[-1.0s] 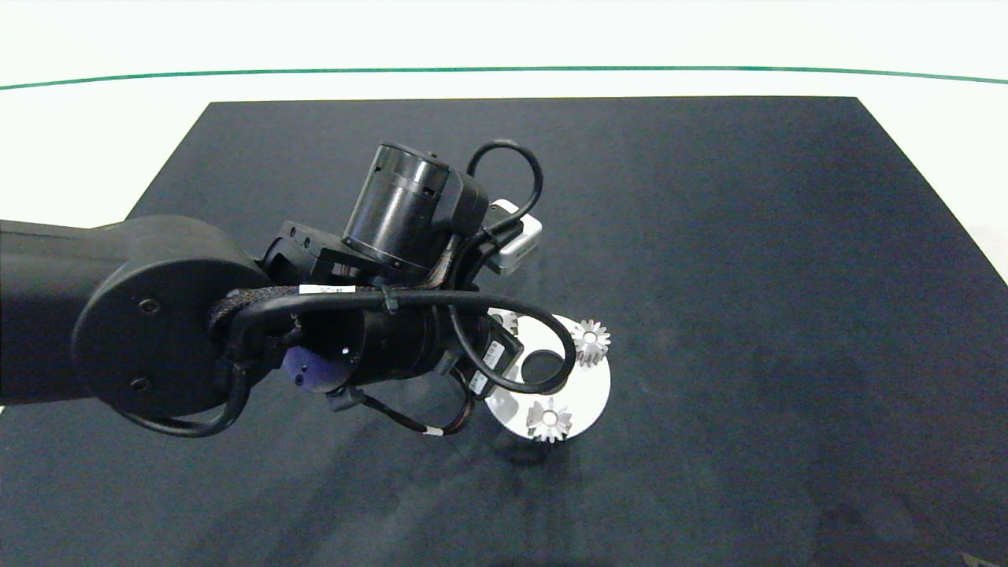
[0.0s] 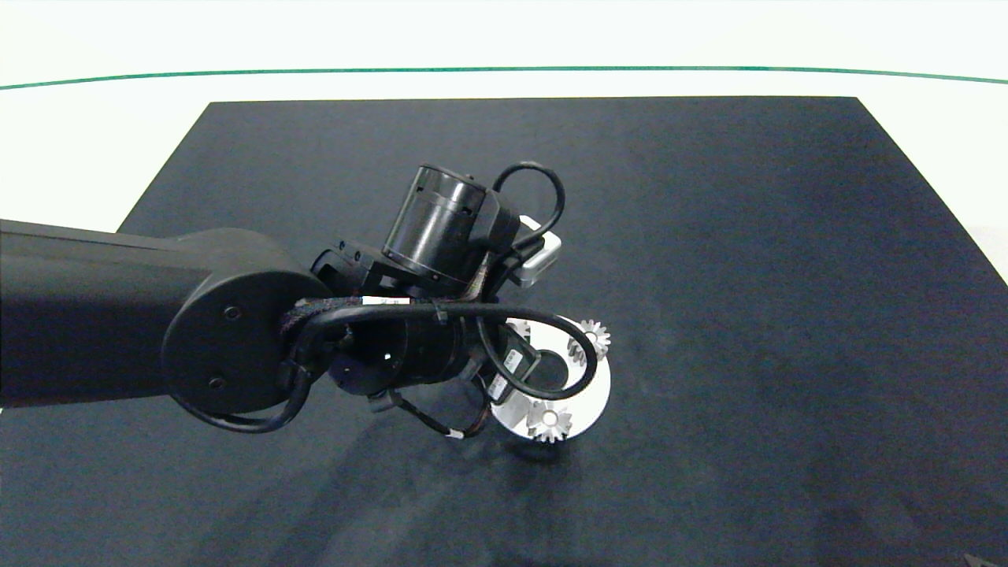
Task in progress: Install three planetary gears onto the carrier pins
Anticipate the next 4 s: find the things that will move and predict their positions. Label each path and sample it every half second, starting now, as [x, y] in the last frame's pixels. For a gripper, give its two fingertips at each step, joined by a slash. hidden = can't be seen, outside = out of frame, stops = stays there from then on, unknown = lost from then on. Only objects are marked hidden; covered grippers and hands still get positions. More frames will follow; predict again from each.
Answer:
robot's left gripper: [512, 339]/[512, 339] [508, 338]/[508, 338] [500, 335]/[500, 335] [494, 338]/[494, 338] [498, 339]/[498, 339] [500, 339]/[500, 339] [469, 310]/[534, 371] [463, 309]/[529, 371] [321, 323]/[396, 387]

